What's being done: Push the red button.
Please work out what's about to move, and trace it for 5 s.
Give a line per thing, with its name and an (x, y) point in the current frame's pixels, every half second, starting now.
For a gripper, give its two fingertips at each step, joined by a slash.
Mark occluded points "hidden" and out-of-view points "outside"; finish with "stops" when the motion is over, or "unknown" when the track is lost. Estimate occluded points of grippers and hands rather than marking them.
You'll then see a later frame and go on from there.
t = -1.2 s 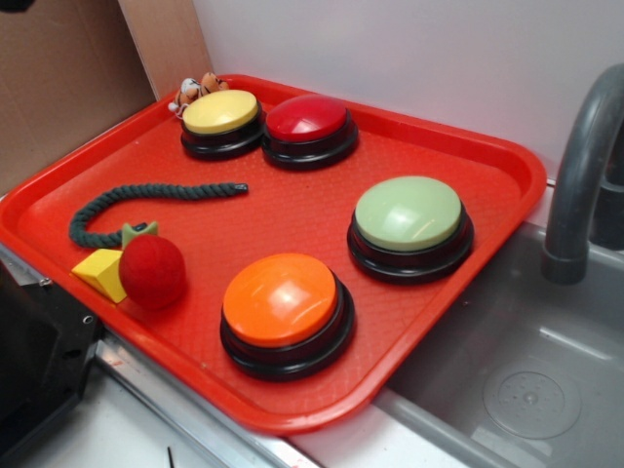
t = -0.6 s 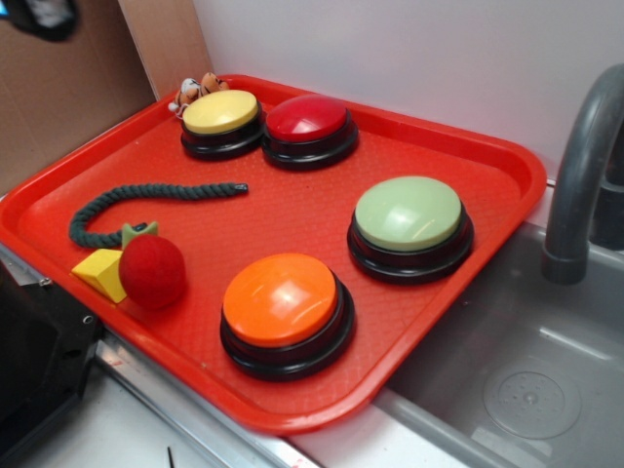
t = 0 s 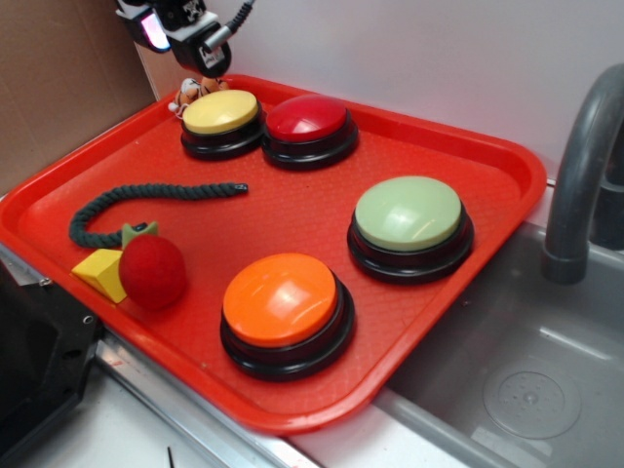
robot's right gripper: (174, 51)/(217, 68) (177, 51)/(219, 68) (265, 78)/(304, 102) (280, 106)/(318, 132) (283, 108)/(321, 134) (249, 59)/(290, 85) (216, 38)/(258, 62) (207, 32)/(252, 48) (213, 44)/(265, 62) (190, 42)/(245, 61) (181, 38)/(236, 56)

